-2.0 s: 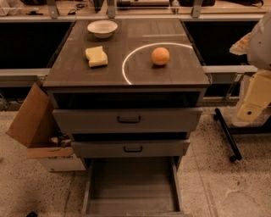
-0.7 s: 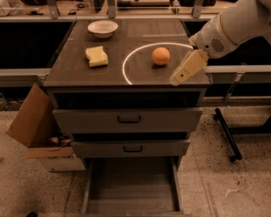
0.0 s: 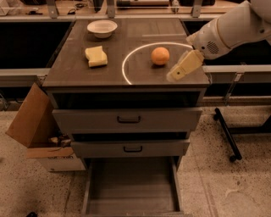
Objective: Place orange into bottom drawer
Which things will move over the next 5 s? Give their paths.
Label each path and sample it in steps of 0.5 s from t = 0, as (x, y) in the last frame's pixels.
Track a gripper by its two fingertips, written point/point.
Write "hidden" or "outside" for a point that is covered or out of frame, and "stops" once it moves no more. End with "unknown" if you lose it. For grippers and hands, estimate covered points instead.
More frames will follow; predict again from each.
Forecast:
orange: (160, 56) (160, 56) (160, 56) (159, 57) (156, 58) (160, 57) (168, 58) (170, 66) (174, 75) (175, 99) (171, 135)
robot gripper: (169, 78)/(187, 39) (164, 72)/(183, 37) (156, 68)/(176, 35) (151, 67)/(167, 40) (148, 64)/(156, 50) (151, 62)/(160, 47) (159, 65)/(167, 48) (161, 73)/(167, 56) (164, 82)/(170, 64) (166, 106)/(172, 87) (163, 142)/(168, 124)

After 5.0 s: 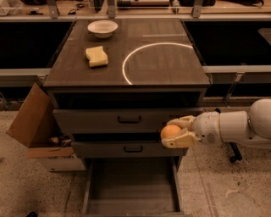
orange: (171, 135) (169, 140) (162, 153) (153, 170) (144, 187) (141, 190) (142, 189) (143, 189) (141, 188) (139, 187) (136, 186)
robot gripper: (163, 142)/(168, 124) (160, 146)/(166, 129) (154, 159)/(160, 142) (145, 175)/(152, 160) (136, 191)/(144, 178) (134, 194)/(141, 181) (134, 193)/(142, 181) (136, 193)/(143, 181) (135, 192)/(141, 180) (133, 190)/(139, 179) (131, 189)/(136, 179)

